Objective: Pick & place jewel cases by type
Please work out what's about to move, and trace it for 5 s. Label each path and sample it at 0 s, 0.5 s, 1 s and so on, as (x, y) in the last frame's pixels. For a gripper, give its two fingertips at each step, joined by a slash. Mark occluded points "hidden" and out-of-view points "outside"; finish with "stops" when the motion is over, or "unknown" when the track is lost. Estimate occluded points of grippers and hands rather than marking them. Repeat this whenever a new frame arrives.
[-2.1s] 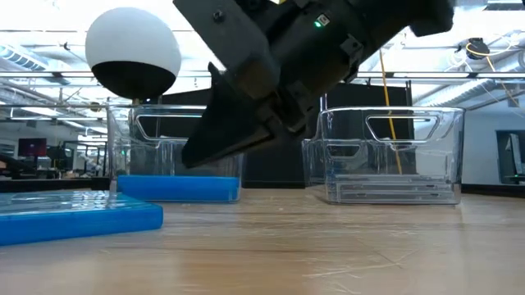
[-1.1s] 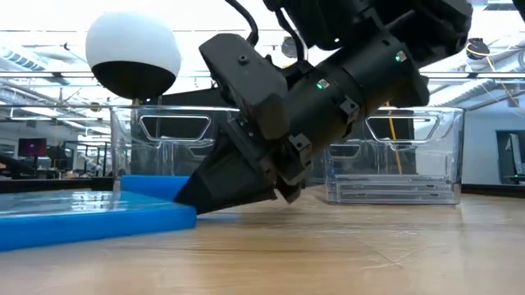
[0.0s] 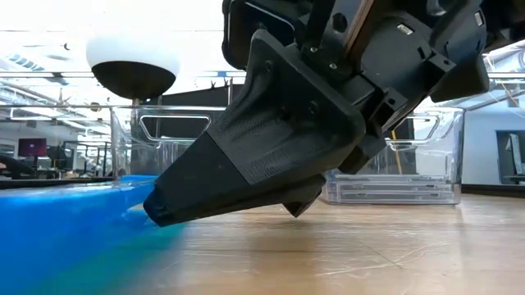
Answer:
translucent blue disc case: (66, 220) (80, 120) (86, 143) (89, 143) (106, 140) (109, 135) (101, 148) (90, 175) (89, 194) (89, 188) (89, 134)
right gripper: (149, 209)/(156, 220) (97, 105)/(101, 117) (98, 99)/(102, 112) (105, 57)/(127, 85) (157, 61)/(168, 74) (161, 29)/(175, 44) (147, 28)/(159, 41) (124, 45)/(141, 89) (122, 70)/(158, 149) (130, 100)/(158, 136) (146, 74)/(153, 88)

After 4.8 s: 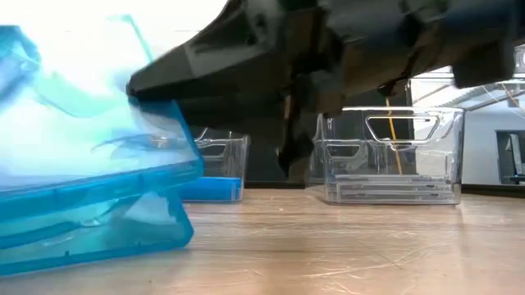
translucent blue disc case: (82, 156) (98, 102) (103, 90) (103, 102) (107, 115) (115, 107) (107, 103) (105, 102) (98, 101) (95, 93) (89, 66)
right gripper: (129, 87)/(135, 101) (171, 54)/(180, 70) (179, 39)/(185, 57) (178, 87)/(183, 101) (171, 91)/(177, 110) (184, 110)/(207, 139) (211, 72)/(226, 97) (171, 79)/(198, 104) (168, 70)/(181, 88) (169, 69)/(184, 84) (164, 29)/(176, 41)
left gripper: outside outside outside (0, 29)/(54, 56) (11, 55)/(59, 84) (26, 72)/(39, 80) (15, 75)/(29, 83) (13, 78)/(30, 86) (4, 77)/(20, 85) outside outside

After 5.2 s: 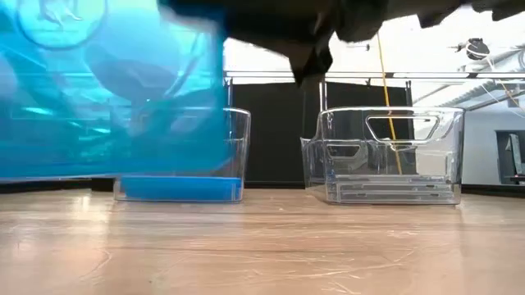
translucent blue disc case: (86, 49) (115, 0) (182, 49) (188, 117) (177, 143) (170, 146) (172, 169) stops
right gripper: (161, 2)/(170, 13) outside (222, 58)/(236, 61) (217, 88)/(231, 93) (212, 107)/(227, 120) (210, 107)/(226, 131) (224, 52)/(234, 75) outside outside (392, 39)/(394, 42) (395, 72)/(396, 75)

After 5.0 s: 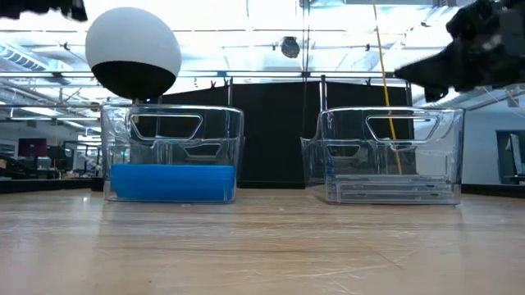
left gripper: outside (84, 42)/(86, 47) (88, 54)/(90, 58) stops

